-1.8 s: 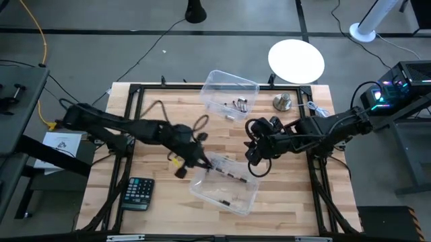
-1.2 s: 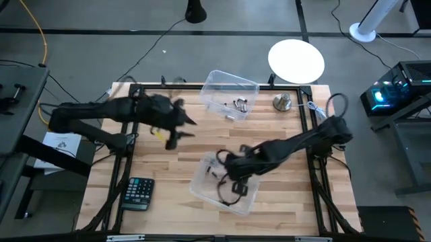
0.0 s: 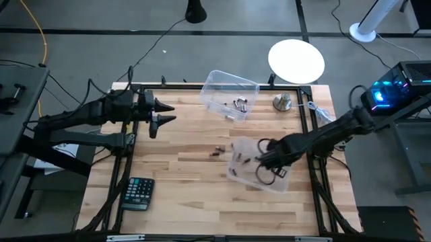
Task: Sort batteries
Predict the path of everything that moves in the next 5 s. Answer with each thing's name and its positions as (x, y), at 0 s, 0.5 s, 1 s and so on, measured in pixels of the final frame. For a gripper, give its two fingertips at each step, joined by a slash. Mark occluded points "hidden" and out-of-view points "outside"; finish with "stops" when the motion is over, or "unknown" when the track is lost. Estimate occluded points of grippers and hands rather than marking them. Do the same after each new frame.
black and copper battery: (214, 154) (214, 149) hidden hidden (233, 147) (250, 164) (255, 173) stops
black and copper battery: (220, 149) (223, 143) (226, 138) (228, 132) (228, 131) (228, 132) hidden hidden hidden (232, 141) (233, 145)
robot's left gripper: (174, 109)/(176, 116) (210, 129)/(211, 136) (215, 146)/(216, 152) (214, 151)/(214, 153) (231, 132)/(231, 134) (244, 135)/(242, 146) (222, 122)/(222, 131) (227, 127)/(225, 134) (223, 135)/(222, 140) (225, 143)/(225, 143) (232, 141)/(233, 148)
robot's right gripper: (286, 157)/(286, 157) (277, 137)/(277, 137) (275, 131)/(275, 131) (274, 130)/(274, 130) (272, 126)/(272, 126) (271, 126)/(271, 126) (270, 126)/(270, 126) stops

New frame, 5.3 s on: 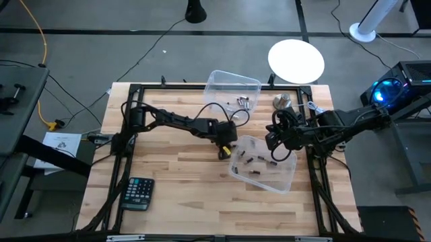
clear plastic bin with black batteries: (262, 164) (262, 164) (262, 164) (262, 164) (262, 164) (262, 164) (258, 167) (248, 173) (239, 180) (235, 182) (234, 183)
black and copper battery: (255, 173) (255, 173) (255, 173) (255, 173) (255, 173) (255, 173) (250, 176) (239, 183) (229, 189) (224, 192) (224, 193)
black and copper battery: (232, 146) (232, 146) (231, 147) (226, 147) (235, 156) (244, 162) (247, 168) (239, 175) (231, 183) (227, 187) (226, 188)
robot's left gripper: (228, 144)/(229, 150) (229, 141)/(229, 143) (231, 141)/(232, 149) (222, 145)/(222, 147) (229, 145)/(229, 147) (244, 150)/(242, 160) (199, 120)/(201, 129) (168, 116)/(170, 120) (168, 116)/(169, 120) stops
robot's right gripper: (267, 127)/(267, 127) (267, 127)/(267, 127) (266, 127)/(266, 127) (266, 127)/(266, 127) (266, 135)/(266, 135) (262, 136)/(263, 135) (283, 145)/(284, 145) (253, 164)/(253, 164) (252, 140)/(255, 140) (249, 141)/(255, 140) (269, 140)/(270, 140)

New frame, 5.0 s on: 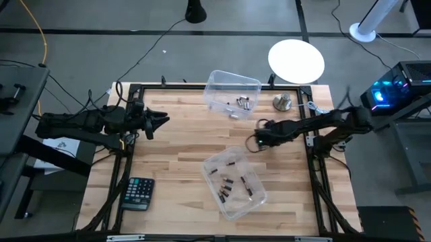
clear plastic bin with black batteries: (234, 183) (234, 183) (234, 183) (234, 183) (234, 183) (230, 172) (222, 156) (215, 142) stops
clear plastic bin with silver batteries: (232, 95) (232, 95) (232, 95) (232, 95) (232, 95) (233, 101) (234, 103) (235, 103) (235, 103) (234, 104) (230, 106)
black and copper battery: (224, 193) (224, 193) (224, 193) (224, 193) (224, 193) (222, 186) (217, 164) (213, 142) stops
black and copper battery: (226, 188) (226, 188) (226, 188) (226, 188) (226, 188) (223, 181) (218, 159) (211, 138) stops
robot's left gripper: (167, 114)/(169, 117) (166, 111)/(169, 115) (169, 113)/(172, 117) (183, 134)/(184, 137) (221, 149)/(221, 149) (228, 153)/(228, 153) (215, 132)/(215, 132) (199, 112)/(199, 112) (187, 94)/(187, 94) (174, 129)/(174, 129) (179, 161)/(179, 161)
robot's right gripper: (269, 140)/(270, 140) (244, 150)/(244, 150) (233, 170)/(236, 166) (250, 106)/(252, 105) (248, 103)/(248, 103) (251, 115)/(251, 115) (258, 119)/(258, 119) (261, 117)/(261, 117) (259, 86)/(259, 86) (254, 84)/(254, 84) (254, 97)/(254, 97)

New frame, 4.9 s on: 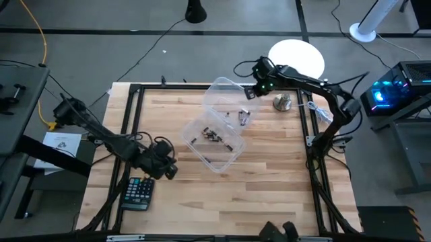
clear plastic bin with black batteries: (214, 141) (207, 145) (199, 140) (192, 136) stops
clear plastic bin with silver batteries: (231, 106) (226, 107) (228, 111) (233, 115) (234, 116) (235, 117) (235, 119) (235, 122) (233, 132) stops
black and copper battery: (213, 139) (207, 144) (200, 147) (191, 147) (187, 147) stops
black and copper battery: (209, 136) (203, 141) (198, 142) (190, 142) stops
robot's left gripper: (176, 160)/(176, 160) (185, 151)/(185, 151) (175, 129)/(175, 129) (172, 108)/(172, 108) (171, 97)/(171, 97) (171, 121)/(171, 121) (177, 158)/(177, 158) (183, 178)/(183, 178) (189, 172)/(189, 172) (184, 140)/(184, 140) (161, 145)/(161, 145)
robot's right gripper: (254, 93)/(254, 93) (252, 109)/(252, 109) (256, 119)/(256, 119) (256, 134)/(256, 134) (268, 128)/(268, 128) (244, 80)/(244, 80) (232, 83)/(232, 83) (230, 95)/(230, 95) (226, 105)/(226, 105) (235, 82)/(235, 82) (236, 86)/(236, 86)

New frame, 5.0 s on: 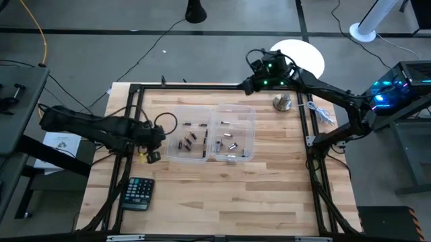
clear plastic bin with black batteries: (189, 134) (195, 134) stops
black and copper battery: (187, 147) (192, 148) (196, 146) stops
robot's left gripper: (161, 145)/(161, 145) (173, 142)/(173, 142) (175, 139)/(175, 139) (177, 125)/(177, 125) (171, 127)/(171, 127) (171, 126)/(171, 126) (171, 128)/(171, 128) stops
robot's right gripper: (236, 86)/(236, 86) (257, 130)/(257, 130) (272, 136)/(272, 136) (260, 134)/(260, 134) (255, 127)/(255, 127) (256, 133)/(256, 133) (257, 131)/(257, 131) (257, 136)/(257, 136) (266, 132)/(266, 132) (277, 128)/(277, 128) (276, 130)/(276, 130)

